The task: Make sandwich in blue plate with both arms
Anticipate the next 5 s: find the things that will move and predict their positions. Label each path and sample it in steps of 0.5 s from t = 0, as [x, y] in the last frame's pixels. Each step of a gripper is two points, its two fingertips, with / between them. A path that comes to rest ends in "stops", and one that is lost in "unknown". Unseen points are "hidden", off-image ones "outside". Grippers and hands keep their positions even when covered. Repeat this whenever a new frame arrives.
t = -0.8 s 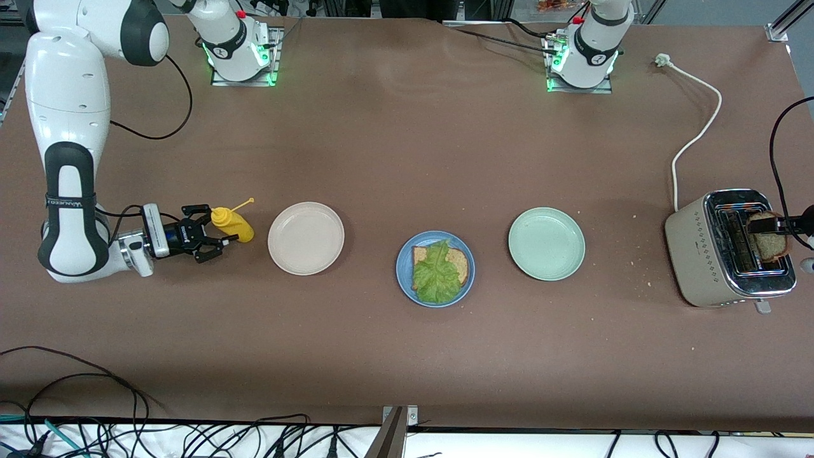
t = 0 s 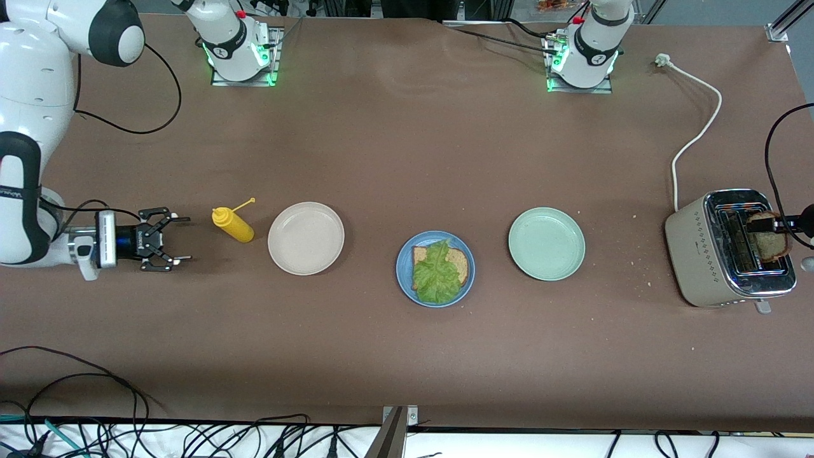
brown bread slice: [767, 237] [767, 236] [768, 234] [779, 211] [783, 198] [744, 209] [629, 210] [523, 211] [449, 231] [436, 260] [433, 265]
robot's left gripper: [750, 228]/[784, 227] [761, 229]/[770, 229] [768, 224]/[772, 225] [794, 196]/[798, 196] [807, 180]/[812, 180] [762, 192]/[766, 193] [640, 197]/[644, 198] [533, 195]/[535, 196] [452, 220]/[454, 221] [441, 250]/[444, 251] [442, 258]/[446, 259]
robot's right gripper: [192, 256]/[190, 220] [161, 265]/[161, 228] [133, 251]/[137, 220] [88, 219]/[104, 194] [63, 166]/[102, 153] [74, 155]/[121, 156] [57, 141]/[107, 144] [52, 149]/[101, 152] [58, 154]/[107, 156] stops

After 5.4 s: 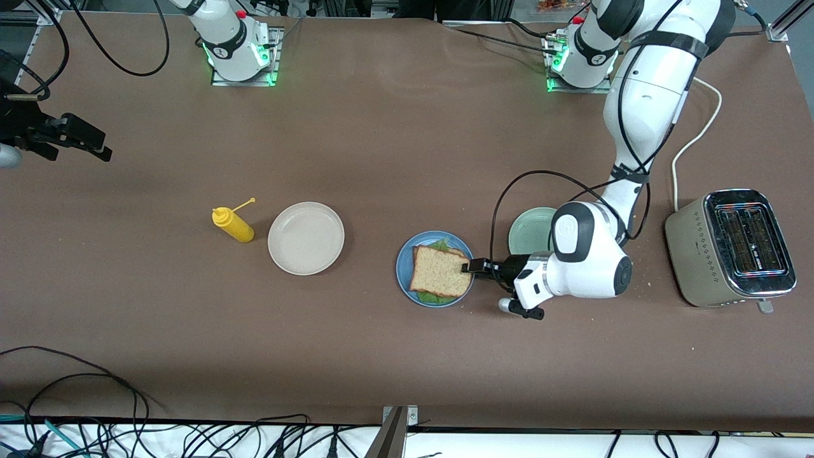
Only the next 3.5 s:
robot's left gripper: [461, 268]/[473, 273] [463, 267]/[486, 278] [523, 269]/[550, 286] [635, 208]/[673, 229] [701, 139]/[754, 159] [716, 116]/[774, 123] [701, 115]/[759, 122] [696, 114]/[753, 121]

